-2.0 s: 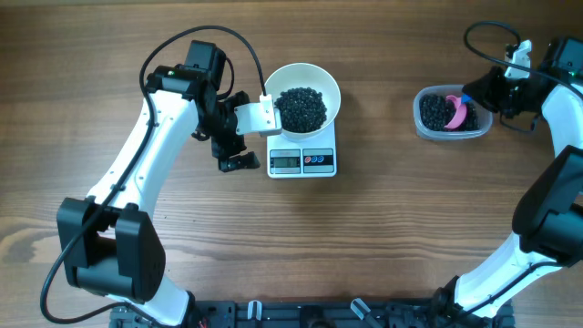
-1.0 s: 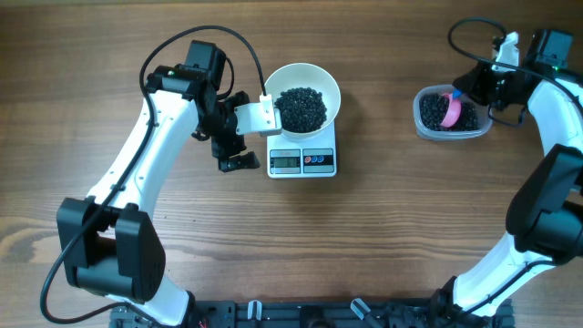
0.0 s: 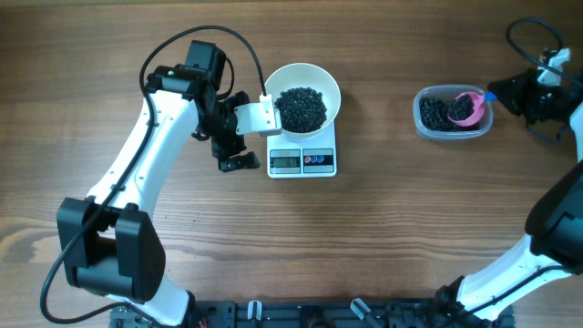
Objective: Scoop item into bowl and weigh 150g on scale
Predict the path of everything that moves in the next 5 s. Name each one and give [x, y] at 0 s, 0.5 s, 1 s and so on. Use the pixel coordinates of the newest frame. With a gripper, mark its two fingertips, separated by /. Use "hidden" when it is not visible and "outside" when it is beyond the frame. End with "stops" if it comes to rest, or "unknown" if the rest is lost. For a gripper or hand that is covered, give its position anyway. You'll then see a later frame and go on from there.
pink scoop with blue handle: [472, 106] [468, 99] [448, 84] [376, 62] [317, 79] [318, 78] [318, 76] [319, 73] [320, 71] [322, 57] [322, 48]
robot's right gripper: [491, 87]/[491, 87] [488, 81]/[489, 81] [472, 65]/[473, 65] [383, 37]/[383, 37] [326, 54]/[326, 54] [326, 54]/[327, 54] [326, 56]/[326, 55] [325, 56]/[326, 55] [326, 56]/[326, 56] [327, 45]/[327, 44] [329, 37]/[329, 36]

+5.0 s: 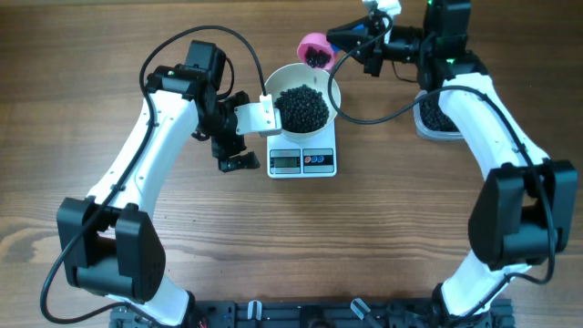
pink scoop with blue handle: [322, 48] [310, 42] [312, 42] [322, 39] [337, 29] [354, 15] [409, 42] [463, 70] [474, 95] [452, 109] [452, 114]
robot's right gripper: [329, 37]/[329, 36] [314, 35]/[314, 34] [313, 39]/[314, 37] [318, 31]/[319, 30] [333, 29]/[333, 28] outside [433, 50]/[433, 51] [516, 90]/[516, 91] [461, 78]/[462, 78] [451, 88]/[455, 89] [454, 103]/[455, 103]

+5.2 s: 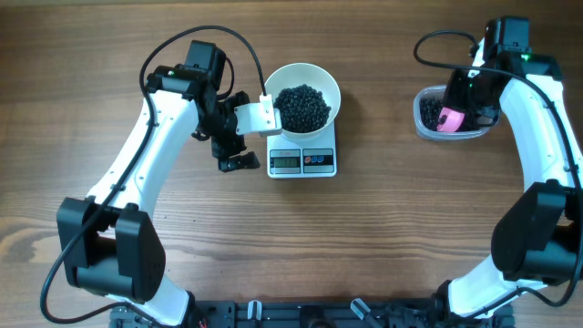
pink scoop with blue handle: [452, 115] [456, 113] [461, 112] stops
robot's right gripper: [454, 104]/[455, 105] [467, 90]/[468, 90] [463, 96]/[465, 96] [463, 96]/[465, 97] [463, 95]/[465, 95] [464, 93]/[465, 93] [464, 92]/[465, 92] [464, 93]/[465, 93] [464, 92]/[465, 92] [464, 91]/[466, 91] [471, 89]/[473, 89]

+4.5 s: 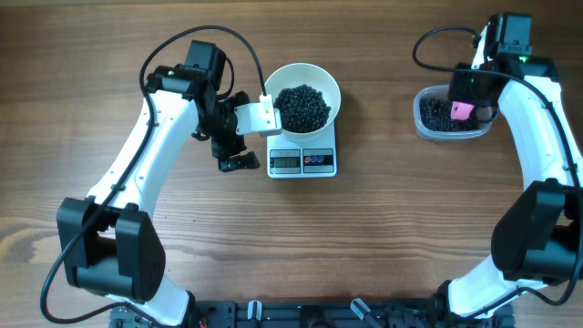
pink scoop with blue handle: [463, 107] [463, 109] [463, 111] [463, 112] [459, 107] [456, 104] [450, 106] stops
robot's right gripper: [464, 91]/[466, 91] [471, 89]/[473, 89] [463, 90]/[464, 90] [456, 97]/[457, 97] [446, 96]/[448, 97] [461, 92]/[462, 92] [465, 99]/[466, 100] [449, 96]/[450, 97] [452, 94]/[452, 94] stops

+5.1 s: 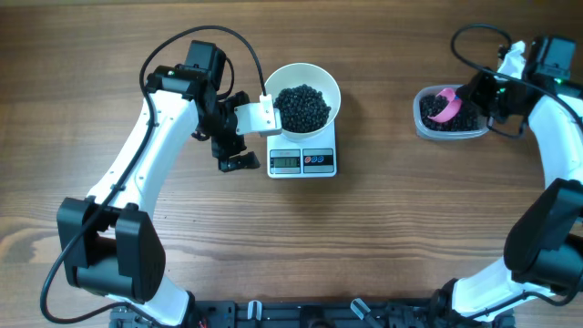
pink scoop with blue handle: [449, 103] [455, 109] [457, 112] [456, 89] [431, 44] [375, 36] [329, 58] [322, 54] [322, 47] [321, 53] [323, 57]
robot's right gripper: [458, 92]/[459, 93] [459, 103]/[460, 103] [471, 103]/[472, 103] [471, 89]/[472, 90] [456, 26]/[457, 27] [391, 26]/[392, 26] [334, 65]/[335, 64] [330, 48]/[330, 47] [330, 50]/[330, 49] [330, 52]/[330, 50] [329, 60]/[329, 59]

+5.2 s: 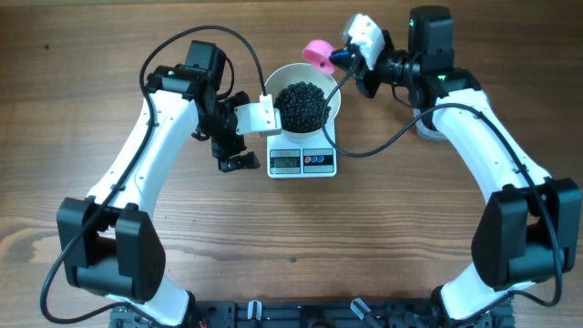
pink scoop with blue handle: [325, 57] [321, 60] [366, 0] [465, 67] [465, 79] [470, 79] [475, 79] [507, 34] [501, 88] [486, 103] [479, 105]
robot's right gripper: [332, 58]/[333, 57] [328, 61]/[329, 60] outside [483, 64]/[484, 65] [484, 73]/[484, 74] [490, 79]/[491, 80] [495, 71]/[495, 72] [531, 30]/[531, 31] [512, 88]/[513, 89] [493, 93]/[494, 93] [481, 91]/[482, 91]

